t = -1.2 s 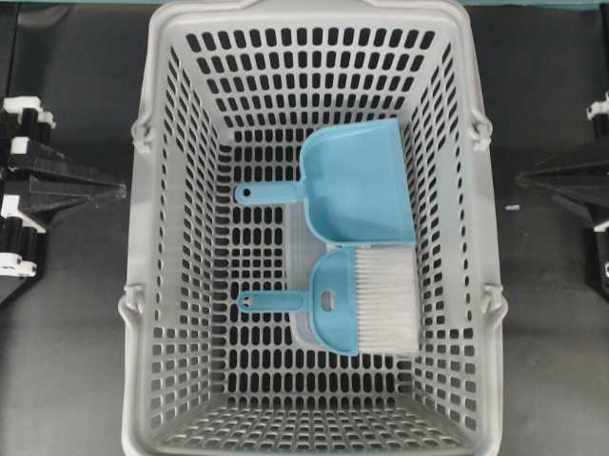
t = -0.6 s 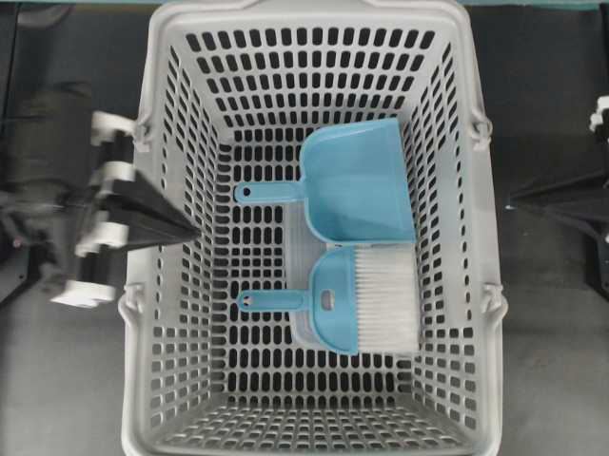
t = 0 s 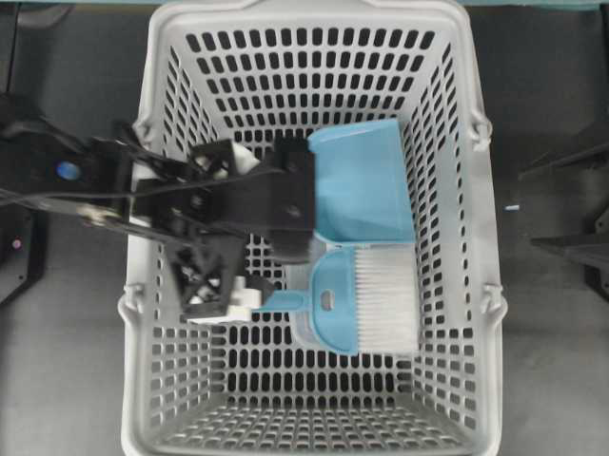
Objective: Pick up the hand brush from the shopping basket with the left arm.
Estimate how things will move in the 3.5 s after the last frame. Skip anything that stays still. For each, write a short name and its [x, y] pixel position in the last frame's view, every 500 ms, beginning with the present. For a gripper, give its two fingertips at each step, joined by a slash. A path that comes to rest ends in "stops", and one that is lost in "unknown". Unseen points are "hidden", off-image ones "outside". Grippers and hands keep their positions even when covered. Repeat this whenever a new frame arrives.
blue hand brush: [339, 300] [338, 300] [332, 298] [328, 297] [323, 297] [319, 297] [330, 292] [354, 266]
blue dustpan: [343, 184] [342, 184] [338, 181] [335, 181] stops
robot's left gripper: [276, 220]/[273, 298] [287, 265]/[284, 333] [281, 263]/[278, 329] [286, 259]/[283, 328] [264, 262]/[261, 328] [272, 268]/[268, 328] [282, 291]/[281, 312] [279, 256]/[277, 284]
robot's right gripper: [552, 248]/[540, 162] [577, 242]/[562, 157] [590, 240]/[575, 155] [591, 241]/[576, 157] [588, 244]/[573, 160] stops

